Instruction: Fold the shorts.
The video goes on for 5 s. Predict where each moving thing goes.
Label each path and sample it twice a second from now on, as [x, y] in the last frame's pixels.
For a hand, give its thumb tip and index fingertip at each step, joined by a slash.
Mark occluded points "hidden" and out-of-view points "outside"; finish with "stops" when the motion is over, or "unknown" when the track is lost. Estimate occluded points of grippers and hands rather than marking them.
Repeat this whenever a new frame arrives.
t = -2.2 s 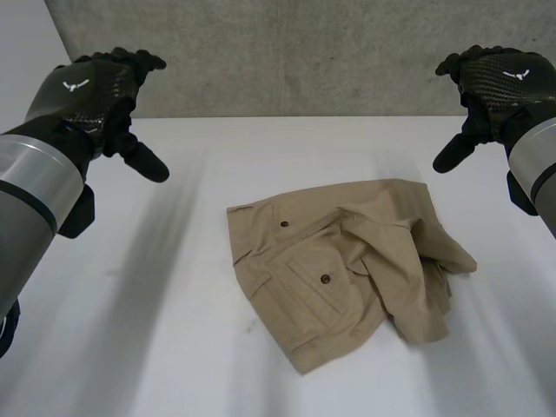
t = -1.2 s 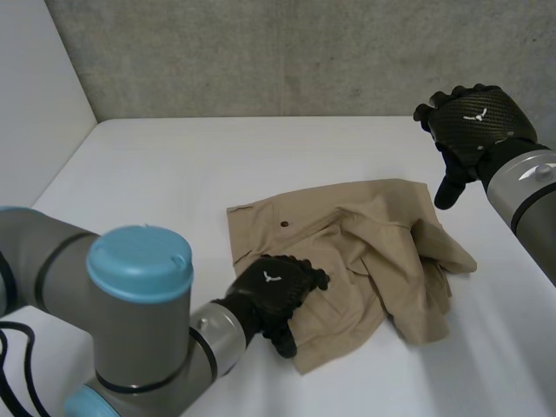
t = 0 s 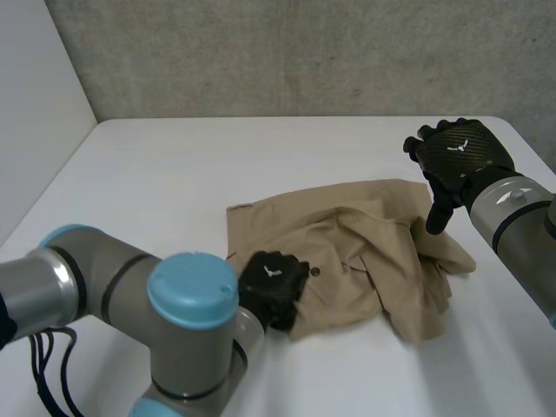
khaki shorts: [346, 255] [200, 235] [229, 252] [259, 270] [258, 272] [256, 253] [277, 134] [291, 151] [294, 219] stops
left black robot hand: [287, 325]/[298, 301] [75, 123]/[76, 109] [149, 172]/[156, 125] [222, 220]/[236, 140] [200, 345]/[216, 254] [184, 274]/[192, 230] [160, 109]/[162, 92] [169, 178]/[178, 134] [173, 297]/[192, 248] [177, 310]/[200, 256] [191, 286]/[209, 247]
right black robot hand: [433, 228]/[407, 148] [432, 227]/[406, 146] [420, 244]/[380, 168] [408, 261]/[355, 191] [380, 286]/[351, 257] [391, 243]/[372, 221] [409, 106]/[395, 89] [403, 165]/[389, 142] [403, 271]/[393, 249] [406, 279]/[398, 259] [406, 280]/[398, 260]

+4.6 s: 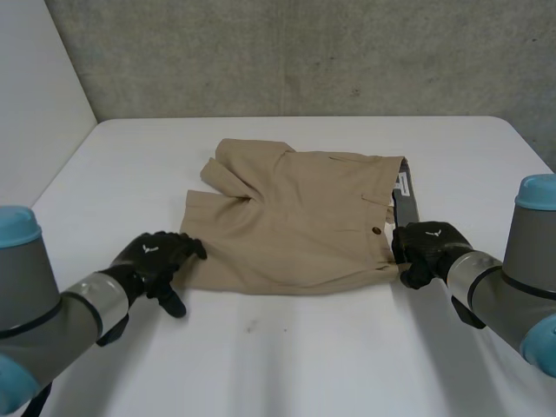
khaki shorts: [295, 222] [295, 222] [295, 222] [295, 222] [295, 221] [295, 220] [295, 219] [298, 235] [302, 263] [304, 282] [282, 201]
left black robot hand: [179, 312]/[203, 255] [195, 280]/[210, 245] [194, 277]/[205, 254] [190, 273]/[198, 257] [184, 269]/[191, 254] [183, 267]/[190, 253] [183, 266]/[190, 251] [177, 227]/[184, 211] [169, 163]/[176, 146] [177, 143]/[183, 126] [172, 170]/[178, 156]
right black robot hand: [406, 279]/[398, 260] [406, 280]/[398, 261] [406, 279]/[399, 260] [412, 281]/[401, 254] [421, 288]/[400, 244] [408, 285]/[390, 250] [395, 283]/[379, 256] [398, 242]/[382, 217] [410, 176]/[393, 148] [391, 162]/[380, 136] [377, 178]/[364, 153]

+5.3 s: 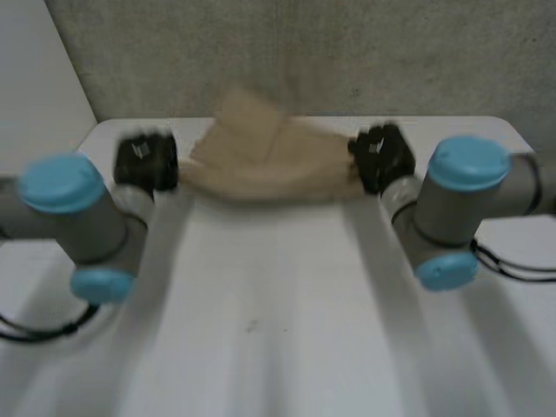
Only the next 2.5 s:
khaki shorts: [269, 152] [287, 204] [291, 262] [309, 211] [314, 212] [314, 212]
left black robot hand: [169, 186]/[175, 174] [162, 268]/[174, 246] [165, 288]/[195, 252] [219, 164]/[236, 112] [223, 196]/[240, 125] [210, 248]/[227, 175]
right black robot hand: [368, 188]/[355, 162] [394, 265]/[374, 239] [430, 311]/[395, 280] [402, 190]/[387, 144] [403, 220]/[390, 167] [411, 268]/[396, 233]

